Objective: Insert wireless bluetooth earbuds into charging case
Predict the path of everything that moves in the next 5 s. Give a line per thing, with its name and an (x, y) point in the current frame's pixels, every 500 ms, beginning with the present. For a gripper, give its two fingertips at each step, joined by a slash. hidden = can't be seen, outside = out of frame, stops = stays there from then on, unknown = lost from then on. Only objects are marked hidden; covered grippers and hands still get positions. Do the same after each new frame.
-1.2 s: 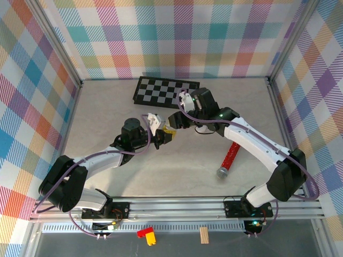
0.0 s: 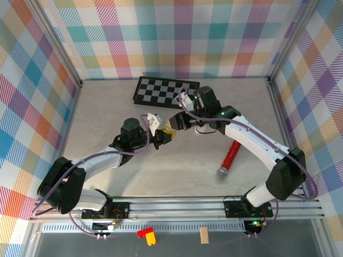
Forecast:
robot's right gripper: (170, 121)/(174, 119) (172, 119)/(177, 116) (174, 120)/(178, 118) (174, 120)/(177, 118) (174, 123)/(176, 121) (174, 128)/(175, 125) (174, 122)/(178, 116) (174, 116)/(179, 111) (173, 123)/(175, 119) (174, 124)/(175, 120) (175, 124)/(177, 118)

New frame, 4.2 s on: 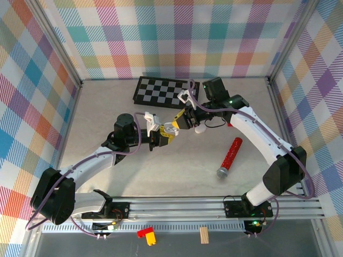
white earbud charging case: (170, 128) (170, 128) (170, 128) (170, 128) (173, 128) (175, 128) (180, 133) (183, 138) stops
robot's left gripper: (174, 132)/(174, 135) (173, 130)/(173, 133) (173, 129)/(173, 132) (173, 129)/(174, 132) (174, 129)/(175, 132) (170, 122)/(175, 134) (157, 129)/(168, 145) (160, 134)/(168, 152) (130, 122)/(148, 131) (111, 130)/(130, 132) (110, 125)/(128, 125)
robot's right gripper: (173, 123)/(175, 119) (174, 125)/(176, 121) (174, 122)/(177, 117) (175, 125)/(177, 121) (175, 127)/(177, 122) (176, 125)/(178, 122) (185, 129)/(187, 129) (186, 136)/(190, 137) (201, 117)/(218, 119) (229, 121)/(248, 121) (230, 123)/(248, 124)

